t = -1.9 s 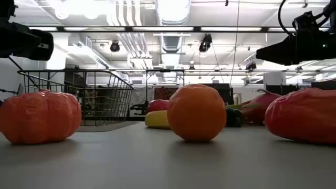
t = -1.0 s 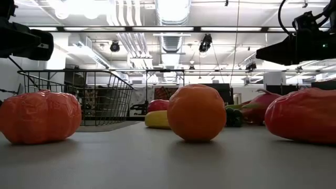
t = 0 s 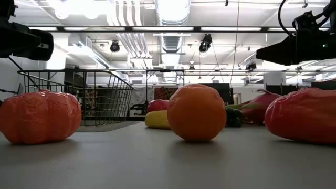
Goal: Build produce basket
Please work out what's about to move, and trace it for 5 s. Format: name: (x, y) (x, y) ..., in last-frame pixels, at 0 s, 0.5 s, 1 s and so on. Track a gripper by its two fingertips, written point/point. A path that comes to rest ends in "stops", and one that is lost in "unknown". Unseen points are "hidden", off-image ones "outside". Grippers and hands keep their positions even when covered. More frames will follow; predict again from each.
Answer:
robot's left gripper: (37, 43)/(37, 43) outside outside outside outside outside outside outside outside stops
robot's right gripper: (256, 61)/(255, 62) (255, 52)/(255, 66) (254, 51)/(255, 67) (254, 51)/(255, 67) (254, 51)/(256, 66) (249, 43)/(250, 56) (238, 41)/(239, 52) (221, 50)/(225, 58) (225, 79)/(228, 83) (213, 94)/(214, 94) (208, 116)/(209, 111)

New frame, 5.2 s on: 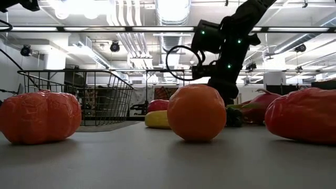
dark grape bunch: (224, 117) (225, 117) (220, 110) (192, 74) (163, 30) (143, 35) (123, 40) (121, 65) (119, 90) (99, 114) (97, 114)
robot's right gripper: (208, 120)/(209, 115) (208, 118)/(208, 117) (207, 107)/(207, 107) (190, 54)/(190, 54) (165, 11)/(165, 11) (154, 18)/(154, 19) (132, 31)/(132, 31) (127, 62)/(127, 62) (127, 75)/(130, 76) (126, 73)/(132, 76) (135, 56)/(138, 58)

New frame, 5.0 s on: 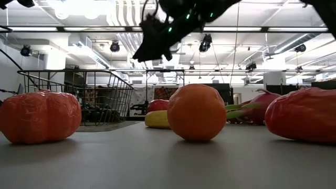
orange pumpkin: (39, 117) (39, 117) (39, 117) (39, 117) (39, 117) (39, 117) (39, 117) (39, 117) (39, 117) (41, 117) (57, 90)
robot's left gripper: outside outside outside outside outside outside (99, 40)/(99, 40) (66, 64)/(58, 51) (69, 86)/(48, 67) (68, 103)/(45, 92) (64, 112)/(43, 107)
robot's right gripper: (135, 56)/(138, 58) (158, 42)/(158, 44) (180, 36)/(180, 37) (205, 25)/(205, 26) (219, 13)/(218, 13) (218, 20)/(218, 20) (218, 22)/(217, 23) (218, 27)/(217, 28) stops

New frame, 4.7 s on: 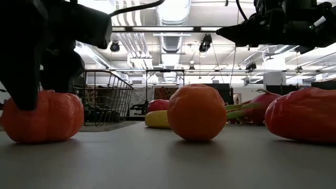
orange pumpkin: (43, 117) (67, 73) (91, 29) (95, 55) (97, 82) (99, 104) (101, 111) (99, 110) (98, 103) (101, 85) (101, 94)
robot's left gripper: (66, 111)/(41, 104) (65, 108)/(46, 101) (103, 39)/(95, 15) (100, 49)/(99, 43) (98, 83)/(98, 83) (98, 103)/(98, 105) (102, 106)/(103, 108) (99, 105)/(98, 108) (99, 99)/(97, 102) (101, 80)/(102, 79) (101, 95)/(102, 96)

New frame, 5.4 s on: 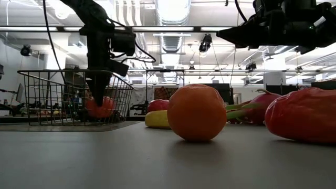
robot's left gripper: (101, 103)/(101, 105) (103, 100)/(102, 102) (106, 70)/(106, 67) (83, 37)/(91, 11) outside outside outside outside outside outside (39, 48)/(43, 35)

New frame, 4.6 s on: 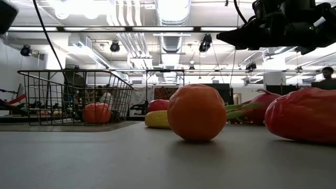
yellow potato: hidden hidden hidden (94, 62) (82, 80) (89, 87) (89, 87) (86, 96) stops
robot's left gripper: outside (54, 41)/(59, 28) (96, 28)/(105, 23) (88, 55)/(98, 58) (77, 70)/(87, 74) (82, 77)/(94, 78) (82, 79)/(94, 80) (80, 79)/(95, 80) (86, 72)/(100, 75) (102, 78)/(109, 79) (98, 95)/(99, 95)

